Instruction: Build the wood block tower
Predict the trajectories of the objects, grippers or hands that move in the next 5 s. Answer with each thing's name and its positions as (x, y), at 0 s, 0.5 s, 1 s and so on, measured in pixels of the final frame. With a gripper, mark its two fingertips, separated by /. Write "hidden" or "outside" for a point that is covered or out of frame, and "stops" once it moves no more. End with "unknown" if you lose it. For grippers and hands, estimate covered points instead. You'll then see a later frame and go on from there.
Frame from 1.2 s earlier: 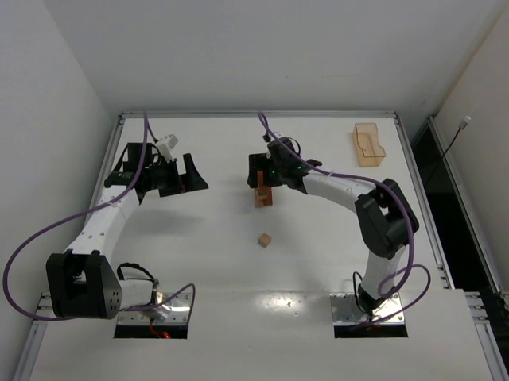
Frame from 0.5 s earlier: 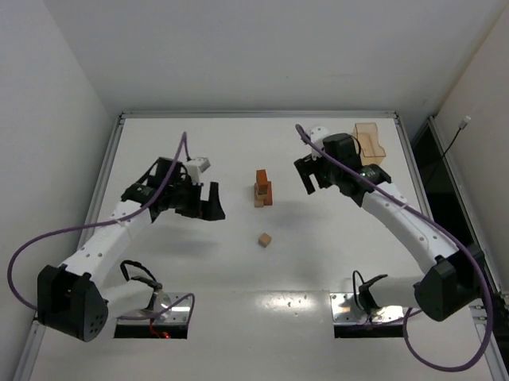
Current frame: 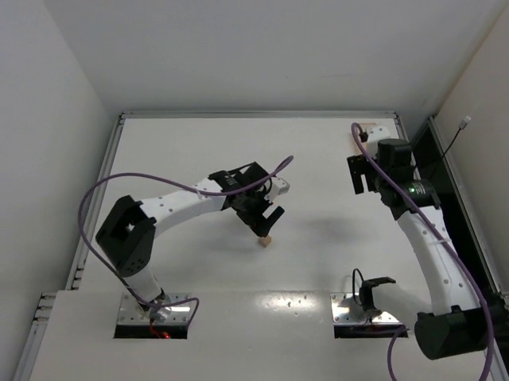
small light wooden cube: (265, 240) (265, 240) (265, 240) (265, 240) hidden (255, 169) (258, 170) stops
robot's left gripper: (251, 219)/(266, 236) (261, 230)/(272, 243) (262, 237)/(271, 248) (265, 237)/(268, 240) (278, 172)/(282, 176) (255, 172)/(259, 176) (260, 170)/(263, 173) (261, 172)/(265, 175) (260, 170)/(265, 174) (259, 170)/(263, 174) (256, 167)/(268, 178)
robot's right gripper: (358, 179)/(385, 171) (370, 191)/(398, 185) (368, 194)/(395, 189) (367, 196)/(394, 191) (347, 195)/(373, 189) (342, 191)/(366, 184) stops

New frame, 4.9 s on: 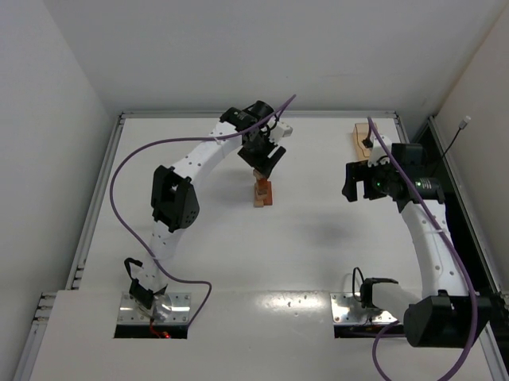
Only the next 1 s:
robot's left gripper: (256, 168)/(268, 177) (240, 158)/(260, 170) (184, 186)/(210, 191)
robot's right gripper: (343, 191)/(367, 185) (341, 190)/(365, 185) (340, 180)/(362, 177)

